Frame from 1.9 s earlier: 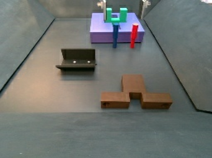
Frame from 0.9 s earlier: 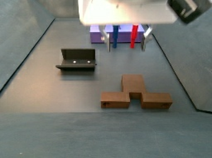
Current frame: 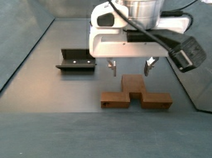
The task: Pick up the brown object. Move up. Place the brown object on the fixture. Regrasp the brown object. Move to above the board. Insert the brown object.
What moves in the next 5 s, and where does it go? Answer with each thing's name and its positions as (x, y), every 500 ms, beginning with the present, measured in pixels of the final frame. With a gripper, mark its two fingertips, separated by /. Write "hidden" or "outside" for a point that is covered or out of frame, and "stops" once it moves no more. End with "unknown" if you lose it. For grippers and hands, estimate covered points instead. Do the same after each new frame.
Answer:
brown T-shaped block: (135, 93) (135, 93) (135, 93) (136, 93) (136, 93) (137, 93) (138, 93) (138, 94) (138, 94) (139, 89) (135, 79)
gripper: (115, 73)/(143, 74) (114, 78)/(142, 78) (116, 79)/(143, 79) (120, 81)/(147, 81) (121, 83)/(147, 83) (121, 82)/(147, 83) (128, 82)/(140, 83) (127, 82)/(140, 82) (127, 83)/(139, 84) (128, 78)/(141, 79) (126, 71)/(139, 72)

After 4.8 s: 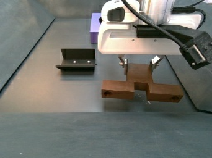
brown T-shaped block: (141, 83) (125, 73) (109, 63) (97, 56) (88, 51) (83, 47) (82, 49) (77, 50) (77, 53) (79, 55) (79, 55)
gripper: (129, 72)/(143, 73) (117, 63)/(130, 65) (104, 49)/(118, 51) (94, 42)/(107, 44) (85, 37)/(97, 39) (80, 33)/(91, 35) (78, 38)/(89, 38) (73, 35)/(84, 35) (73, 40)/(83, 40) (68, 41)/(91, 42) (67, 34)/(91, 36)

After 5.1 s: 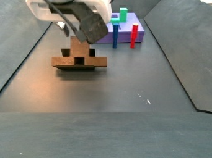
gripper: (67, 34)/(91, 37) (57, 35)/(82, 38) (59, 34)/(85, 36) (66, 27)/(92, 30) (63, 25)/(89, 27) (68, 38)/(93, 37) (65, 40)/(90, 39) (67, 43)/(91, 42) (68, 45)/(92, 44) (69, 48)/(92, 47) (75, 47)/(86, 47)

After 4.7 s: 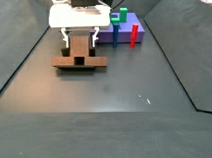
gripper: (69, 48)/(92, 47) (76, 47)/(86, 47) (75, 47)/(86, 47) (76, 47)/(87, 46) (72, 21)/(84, 21) outside outside outside outside outside outside

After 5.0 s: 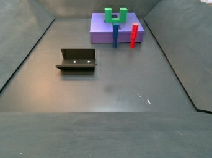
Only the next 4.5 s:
brown T-shaped block: hidden hidden hidden (114, 1) (115, 2) (116, 3) (117, 4) (116, 10) (117, 15) (117, 17)
gripper: outside outside outside outside outside outside outside outside/(115, 1) (115, 6)/(116, 9) (115, 10)/(115, 12)

